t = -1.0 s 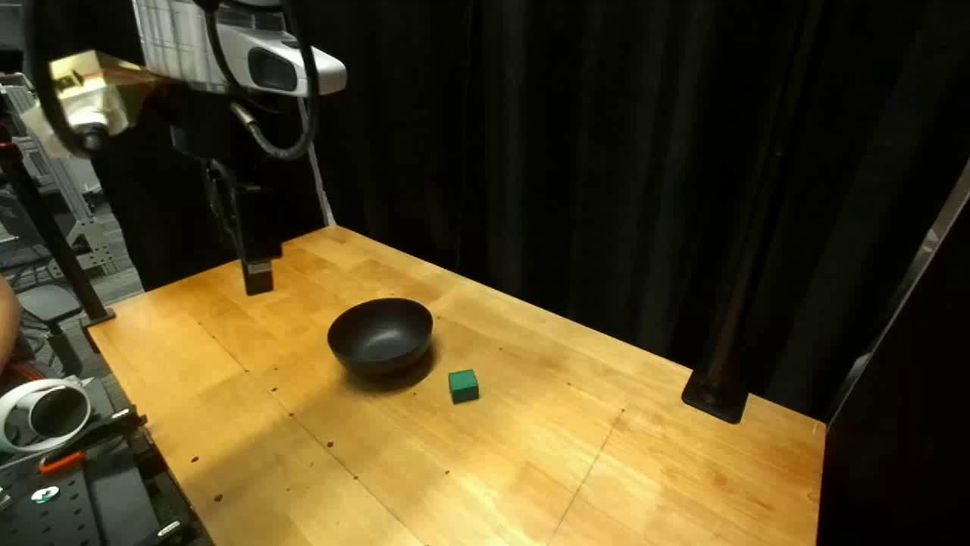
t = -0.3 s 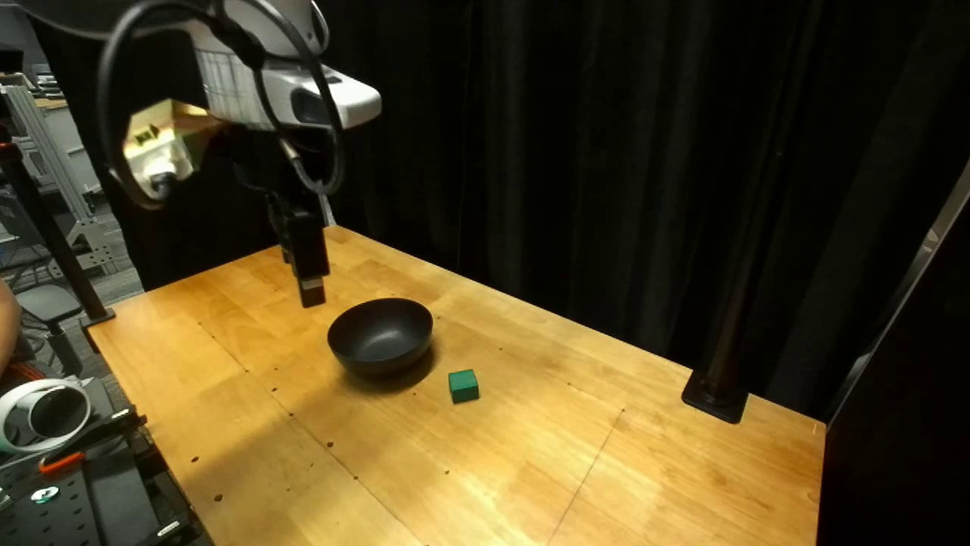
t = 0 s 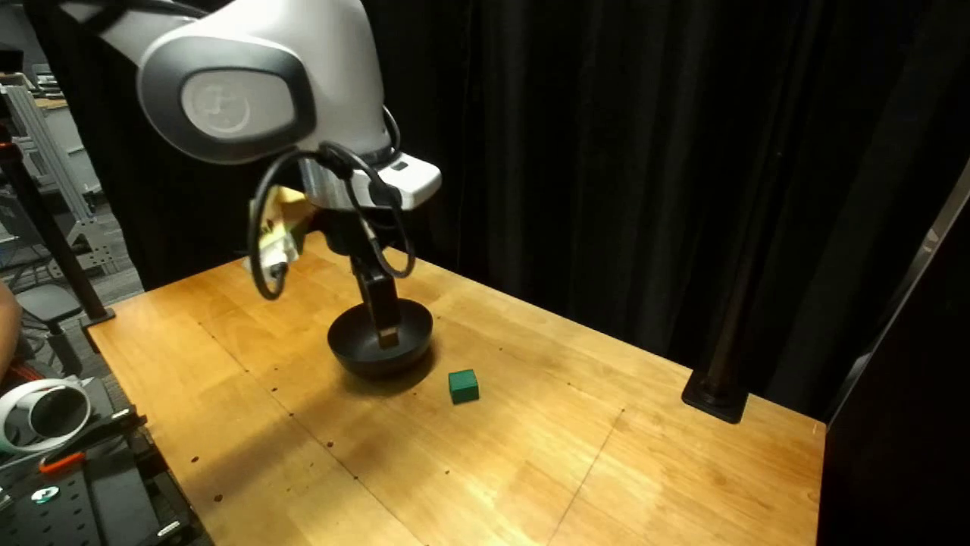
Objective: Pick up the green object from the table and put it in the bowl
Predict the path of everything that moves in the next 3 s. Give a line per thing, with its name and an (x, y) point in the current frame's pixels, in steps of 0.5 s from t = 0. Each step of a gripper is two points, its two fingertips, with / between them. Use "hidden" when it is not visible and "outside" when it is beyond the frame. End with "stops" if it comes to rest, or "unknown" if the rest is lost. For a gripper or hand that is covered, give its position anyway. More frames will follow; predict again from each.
green block: (464, 385) (464, 385) (464, 385) (469, 371) (474, 356) (422, 311) (374, 331)
gripper: (391, 347)/(374, 308) (454, 387)/(440, 347) (475, 404)/(463, 363) (472, 414)/(465, 385) (483, 392)/(480, 372) (424, 324)/(423, 304) (372, 325)/(373, 288)

